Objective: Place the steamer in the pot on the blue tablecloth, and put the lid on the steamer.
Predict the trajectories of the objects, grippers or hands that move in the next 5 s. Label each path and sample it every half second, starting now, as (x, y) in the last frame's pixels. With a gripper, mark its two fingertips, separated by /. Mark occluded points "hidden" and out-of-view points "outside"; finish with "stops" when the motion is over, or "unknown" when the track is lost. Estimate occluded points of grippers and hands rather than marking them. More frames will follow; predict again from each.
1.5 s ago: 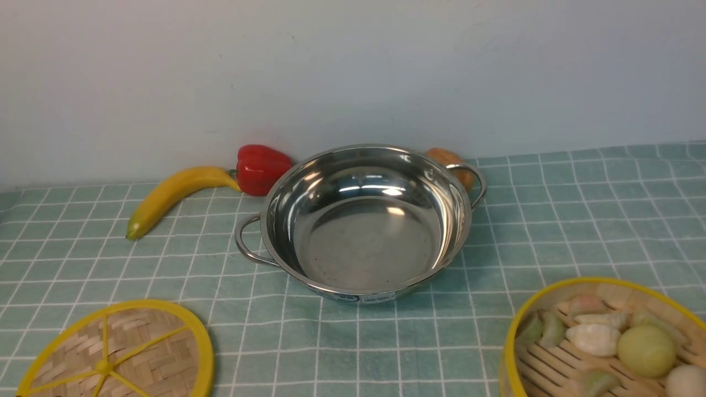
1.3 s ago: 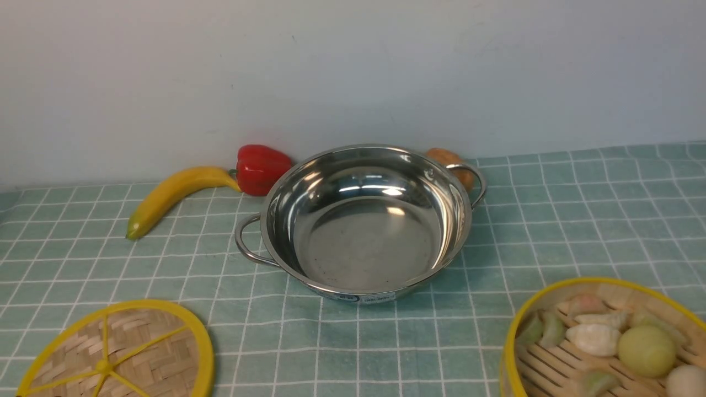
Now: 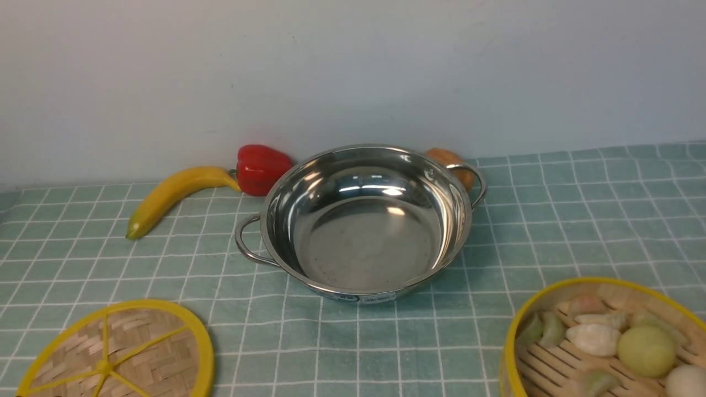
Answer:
yellow-rimmed bamboo steamer with dumplings: (616, 360) (616, 360) (616, 360) (616, 360) (616, 360) (614, 354) (606, 324) (568, 172) (444, 155) (366, 185) (366, 210)
robot's right gripper: outside outside (609, 389)/(624, 373) outside outside outside (561, 396)/(566, 390) (527, 232)/(533, 224) (389, 198)/(392, 190) (358, 241)/(359, 233) (359, 261)/(360, 253)

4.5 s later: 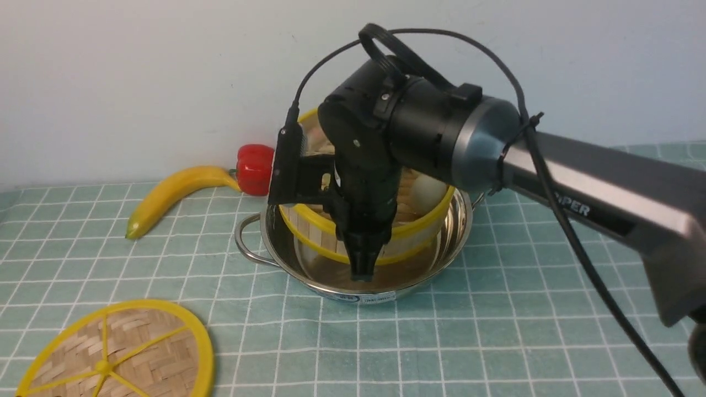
yellow-rimmed bamboo steamer with dumplings: (366, 185) (366, 210) (368, 218) stops
robot's right gripper: (358, 241)/(359, 233) (359, 261)/(360, 253) (363, 274)/(363, 266) (356, 276)/(360, 247) (347, 224)/(357, 193) (371, 78)/(371, 78) (377, 83)/(379, 81) outside outside outside outside

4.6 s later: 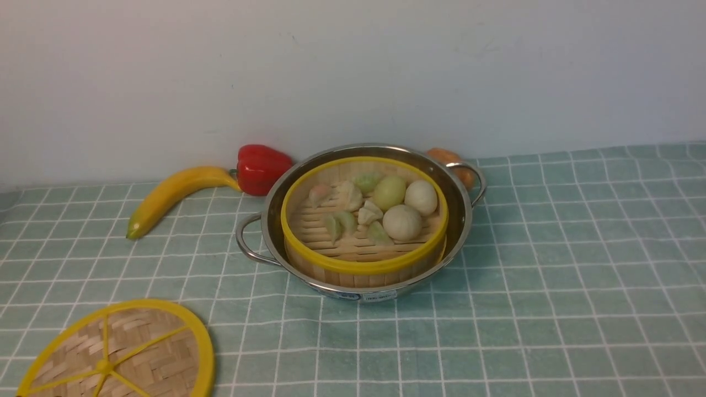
robot's left gripper: outside outside outside outside outside outside outside/(27, 362) outside outside/(13, 350) outside outside

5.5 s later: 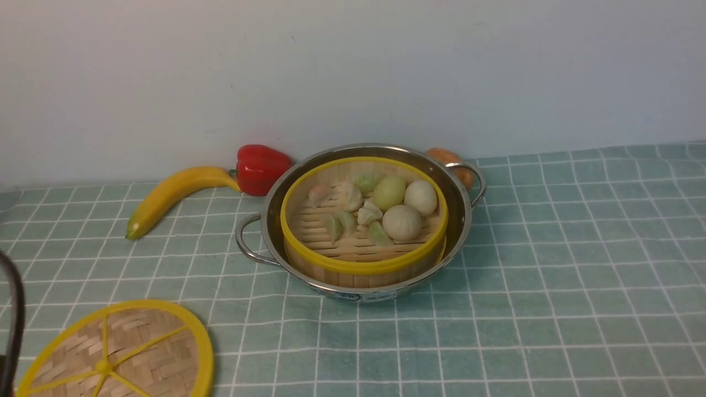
yellow-rimmed woven bamboo lid: (113, 368) (113, 368) (113, 368) (113, 368) (113, 368) (113, 368) (69, 283) (197, 208) (315, 171) (351, 176) (351, 176)
robot's left gripper: outside (24, 377)/(56, 372) (65, 362)/(92, 354) (82, 345)/(107, 338) (95, 365)/(119, 358) (99, 370)/(111, 367) (54, 287)/(68, 287) (171, 128)/(182, 132) (313, 148)/(320, 155) (339, 157)/(345, 164) (340, 156)/(347, 163)

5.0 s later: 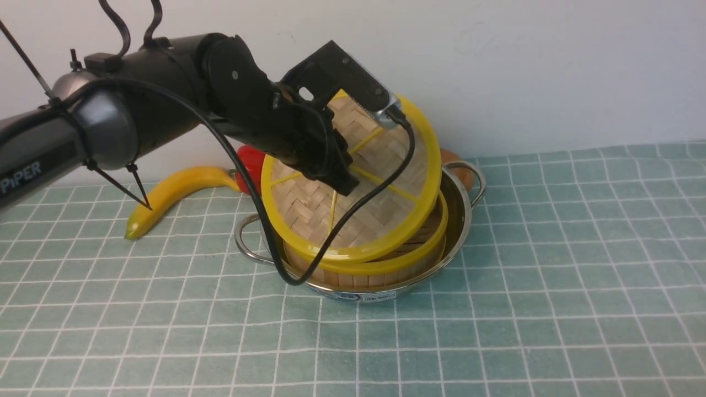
yellow-rimmed woven bamboo lid: (351, 176) (351, 186) (350, 182) (349, 181) (350, 189) (364, 192) (362, 189) (360, 194) (361, 206) stops
robot's left gripper: (340, 156)/(347, 163) (343, 168)/(350, 174) (344, 162)/(350, 168) (347, 158)/(353, 165) (349, 166)/(355, 173) (366, 166)/(371, 173) (364, 162)/(370, 169) (363, 164)/(369, 171) (363, 176)/(368, 182) stops

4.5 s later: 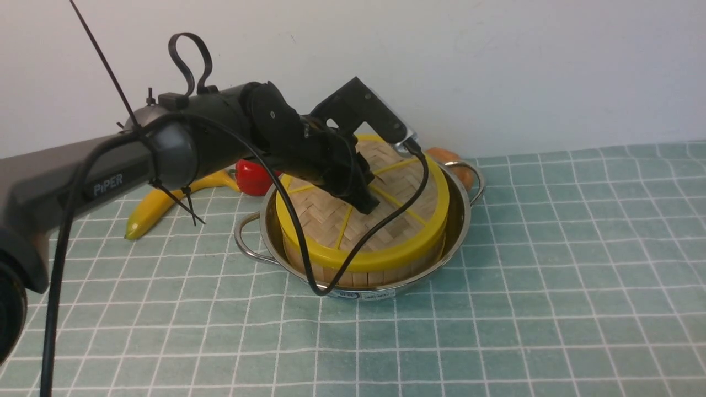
yellow-rimmed woven bamboo lid: (363, 203) (363, 202) (363, 201) (360, 201) (356, 195) (353, 189) (359, 201) (362, 205) stops
robot's left gripper: (364, 172)/(370, 179) (365, 174)/(371, 180) (366, 173)/(372, 179) (362, 172)/(368, 178) (346, 167)/(352, 172) (354, 160)/(360, 166) (363, 166)/(369, 171) stops

